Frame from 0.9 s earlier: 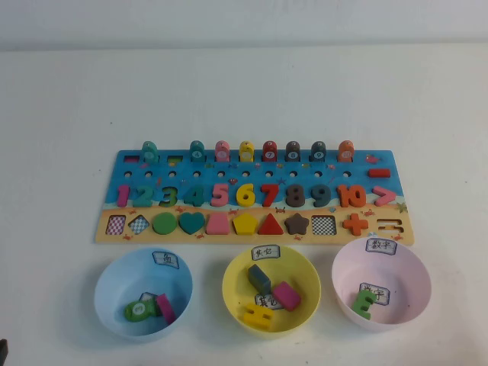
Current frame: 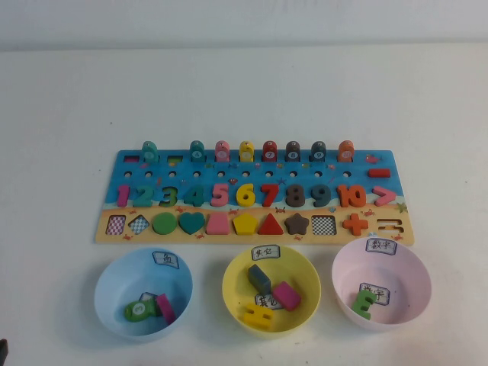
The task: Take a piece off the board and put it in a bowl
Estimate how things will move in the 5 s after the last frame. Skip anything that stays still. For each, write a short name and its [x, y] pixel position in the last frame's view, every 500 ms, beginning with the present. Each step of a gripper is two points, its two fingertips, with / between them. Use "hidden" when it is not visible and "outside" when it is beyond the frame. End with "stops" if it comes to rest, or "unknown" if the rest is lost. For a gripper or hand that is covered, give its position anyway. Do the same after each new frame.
robot's right gripper: outside outside outside [466, 168]/[466, 168] [359, 168]/[359, 168] [303, 202]/[320, 192] [282, 187]/[304, 184] [289, 187]/[301, 187] [293, 194]/[304, 193] [284, 198]/[310, 197] [289, 201]/[305, 200]

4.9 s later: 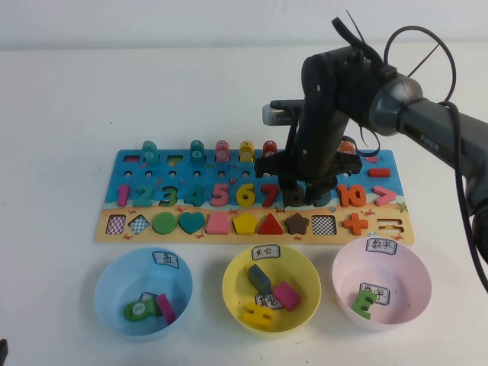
dark brown number 8 piece: [295, 195] [294, 194] [267, 211] [240, 228] [224, 238] hidden hidden hidden [394, 302] stops
robot's right gripper: [288, 201]/[306, 200] [287, 197]/[303, 197] [284, 189]/[300, 188] [255, 158]/[273, 155] [222, 270]/[239, 259] [370, 271]/[390, 260] [387, 276]/[416, 265] [392, 233]/[395, 232] outside outside outside

